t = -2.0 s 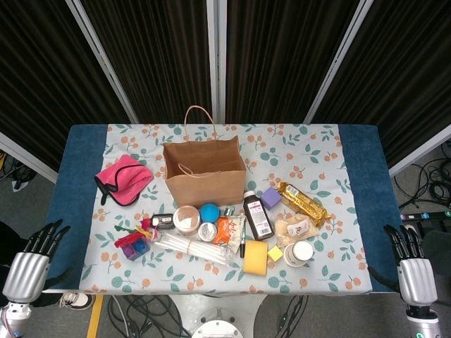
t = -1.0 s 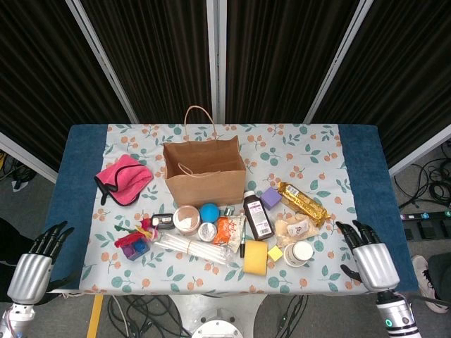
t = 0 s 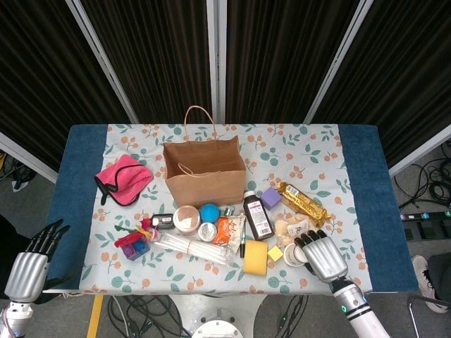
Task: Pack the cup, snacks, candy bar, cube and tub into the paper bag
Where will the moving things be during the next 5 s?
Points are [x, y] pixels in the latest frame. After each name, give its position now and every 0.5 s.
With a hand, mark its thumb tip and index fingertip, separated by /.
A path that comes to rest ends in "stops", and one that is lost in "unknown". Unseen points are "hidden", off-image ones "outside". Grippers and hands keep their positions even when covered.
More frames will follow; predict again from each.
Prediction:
white paper cup: [298, 254] [302, 227] [253, 167] [211, 147] [208, 156] hidden hidden hidden hidden hidden hidden
clear bag of pale snacks: [295, 230] [295, 230] [295, 230] [295, 230] [295, 230] [295, 230] [295, 230] [295, 230] [295, 229] [294, 227] [290, 202]
left robot hand: [76, 270]/[69, 226] [78, 273]/[73, 227] [79, 273]/[75, 228] [78, 273]/[74, 227] [78, 273]/[73, 228] [80, 273]/[75, 228] stops
right robot hand: [305, 264]/[295, 239] [310, 240]/[304, 215] [263, 183]/[255, 152] [221, 163]/[209, 132] [217, 168]/[203, 136] [242, 167]/[226, 123] [311, 204]/[301, 161] [316, 241]/[304, 207] [307, 239]/[293, 209] [303, 235]/[295, 212] [302, 212]/[297, 191]

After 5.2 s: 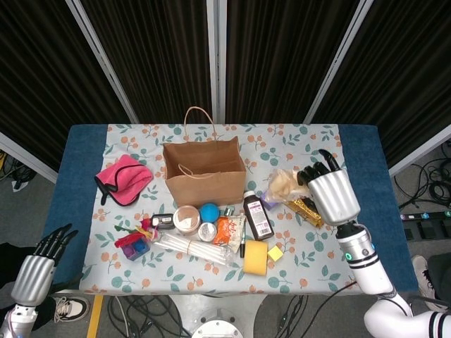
clear bag of pale snacks: [288, 186] [231, 150] [188, 148] [205, 162] [220, 171] stops
gold-wrapped candy bar: [303, 204] [303, 204] [303, 204] [303, 204] [303, 204] [303, 204] [303, 204] [303, 203] [303, 196] [300, 170] [266, 143]
right robot hand: [302, 198]/[299, 177] [249, 164]/[242, 139] [205, 162]/[193, 134] [216, 163]/[203, 127] [263, 173]/[258, 127] [313, 198]/[328, 155] [312, 214]/[331, 179] [306, 214]/[321, 183] [305, 207]/[314, 185] [305, 183]/[311, 162] [276, 156]/[276, 130]

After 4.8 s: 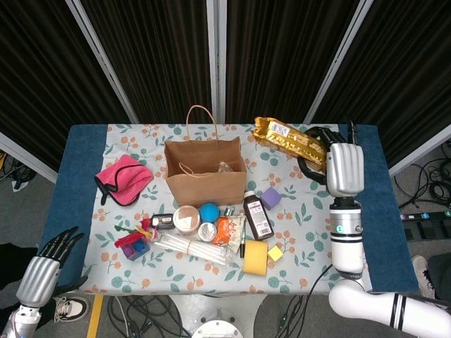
gold-wrapped candy bar: [293, 144] [225, 143] [203, 149] [198, 156] [214, 168] [217, 177] stops
right robot hand: [300, 158]/[305, 132] [240, 154]/[233, 127] [219, 159]/[211, 131] [209, 165]/[195, 134] [216, 163]/[204, 128] [241, 156]/[236, 114] [303, 197]/[294, 159] [292, 211]/[278, 175] [274, 212]/[258, 178] [271, 208]/[257, 180] [276, 210]/[259, 181]

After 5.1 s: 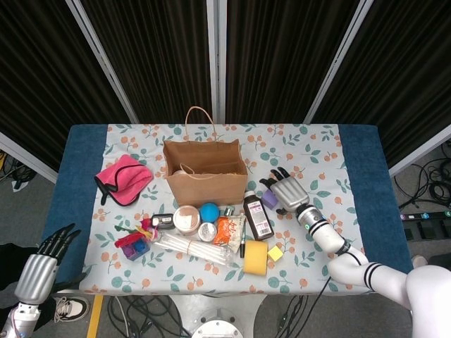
purple cube: [271, 198] [270, 197] [270, 182] [256, 153] [224, 145] [207, 162] [198, 176] [198, 177] hidden hidden hidden
right robot hand: [277, 211]/[260, 181] [273, 207]/[260, 182] [272, 192]/[264, 171] [259, 165]/[251, 141] [228, 158]/[214, 126] [235, 170]/[220, 126] [286, 177]/[282, 125] [300, 246]/[283, 202] [268, 267]/[245, 230] [224, 254]/[199, 229] [185, 247]/[159, 228]

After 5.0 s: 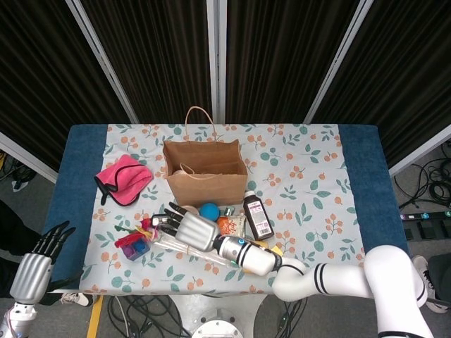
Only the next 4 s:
round clear tub with tan contents: [187, 220] [187, 220] [186, 220] [181, 219] [171, 217] [157, 182] [182, 149] [204, 152] [204, 168]
right robot hand: [185, 247]/[159, 228] [180, 242]/[158, 224] [178, 237]/[160, 221] [174, 234]/[157, 222] [163, 234]/[147, 225] [153, 201]/[136, 189] [180, 169]/[168, 149] [203, 166]/[190, 139] [206, 170]/[187, 132]

